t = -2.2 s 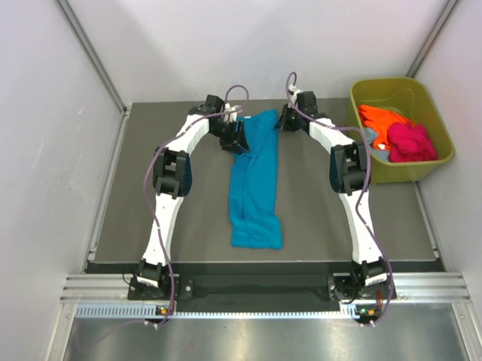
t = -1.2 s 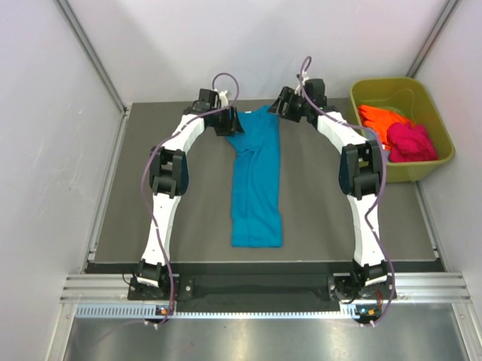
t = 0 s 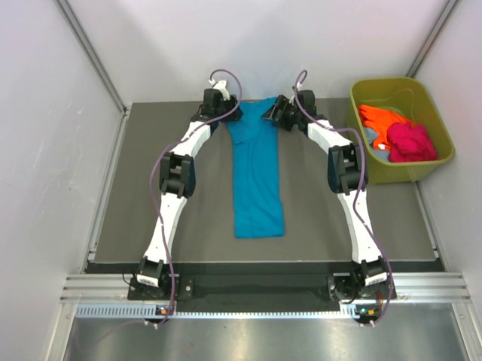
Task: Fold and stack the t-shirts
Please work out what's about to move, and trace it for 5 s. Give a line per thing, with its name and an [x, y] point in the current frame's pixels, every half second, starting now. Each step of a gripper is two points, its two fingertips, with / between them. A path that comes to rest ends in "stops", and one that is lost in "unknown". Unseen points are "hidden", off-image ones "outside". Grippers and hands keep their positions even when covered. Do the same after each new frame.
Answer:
teal t-shirt: [256, 167] [256, 167] [256, 167] [256, 167] [256, 167] [256, 167] [256, 167] [256, 162] [255, 150] [254, 141] [254, 140]
robot's left gripper: [232, 114]/[241, 114] [221, 109]/[240, 107] [211, 165]/[224, 158] [218, 212]/[232, 206] [234, 226]/[244, 221] [235, 228]/[241, 226] [236, 231]/[236, 231] [242, 213]/[242, 213] [243, 186]/[243, 186] [234, 163]/[234, 163] [236, 145]/[236, 145]
robot's right gripper: [263, 118]/[274, 124] [270, 118]/[283, 123] [291, 169]/[303, 177] [284, 225]/[294, 233] [278, 224]/[286, 231] [275, 226]/[283, 231] [274, 227]/[279, 230] [278, 225]/[278, 225] [273, 191]/[273, 191] [266, 158]/[266, 158] [266, 154]/[266, 154]

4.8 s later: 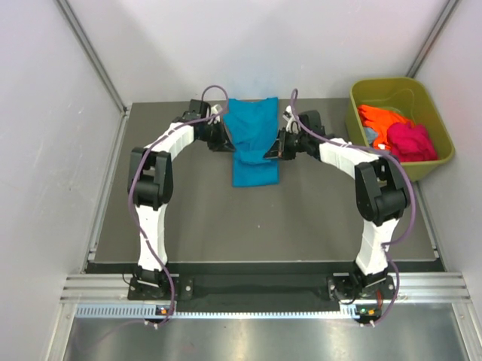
teal t-shirt: [254, 141] [253, 140] [253, 139] [253, 139] [253, 139] [253, 139] [253, 140] [254, 144] [253, 150] stops
robot's left gripper: [236, 150]/[236, 150] [237, 142]/[237, 142] [225, 136]/[229, 135] [223, 173]/[231, 169] [233, 181]/[241, 175] [238, 182]/[243, 178] [240, 181]/[240, 181] [238, 169]/[238, 169] [238, 181]/[238, 181] [236, 152]/[236, 152] [238, 138]/[238, 138]
robot's right gripper: [265, 157]/[265, 157] [267, 148]/[270, 149] [271, 143]/[280, 144] [278, 171]/[285, 173] [276, 177]/[283, 180] [273, 180]/[276, 181] [276, 178]/[276, 178] [280, 174]/[280, 174] [285, 179]/[285, 179] [275, 145]/[275, 145] [274, 135]/[274, 135]

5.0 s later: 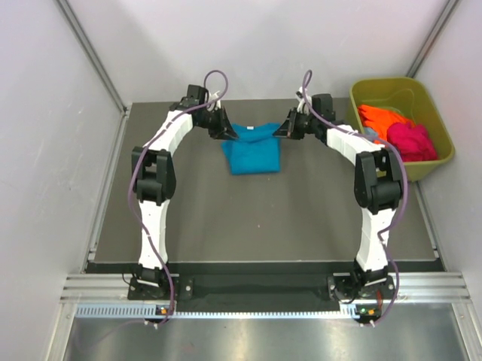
teal t-shirt: [252, 149] [252, 147] [252, 146] [252, 146] [252, 146] [252, 146] [253, 145] [253, 145] [229, 146] [184, 146] [155, 143]
robot's left gripper: [238, 138]/[238, 138] [240, 131]/[240, 131] [237, 130]/[245, 127] [227, 115]/[239, 112] [216, 131]/[226, 127] [222, 142]/[231, 138] [236, 144]/[243, 139] [247, 146]/[247, 146] [230, 146]/[231, 146] [167, 147]/[168, 146] [140, 145]/[141, 145]
robot's right gripper: [274, 135]/[274, 135] [272, 130]/[272, 130] [269, 127]/[281, 129] [271, 129]/[282, 131] [264, 141]/[273, 144] [263, 143]/[272, 146] [262, 143]/[272, 146] [262, 143]/[272, 146] [269, 135]/[282, 137] [276, 130]/[289, 130] [278, 135]/[291, 135]

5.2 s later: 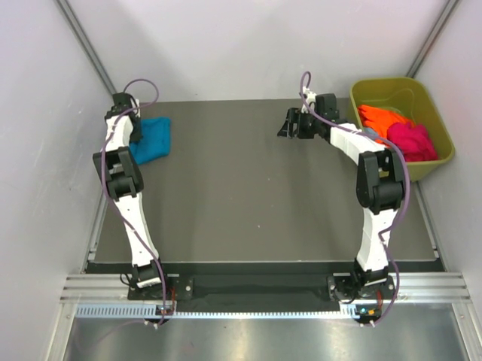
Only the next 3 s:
teal t-shirt: [148, 140] [142, 133] [140, 129] [139, 128] [135, 126] stops
robot's left gripper: [134, 143]/[135, 143] [126, 135]/[127, 135] [127, 131]/[128, 131] [128, 131]/[130, 131] [121, 128]/[123, 128] [118, 121]/[134, 122] [185, 89]/[207, 93]
robot's right gripper: [278, 135]/[291, 135] [278, 135]/[292, 134] [278, 135]/[291, 134] [278, 136]/[291, 136] [278, 135]/[291, 135] [276, 136]/[290, 135] [281, 127]/[303, 125]

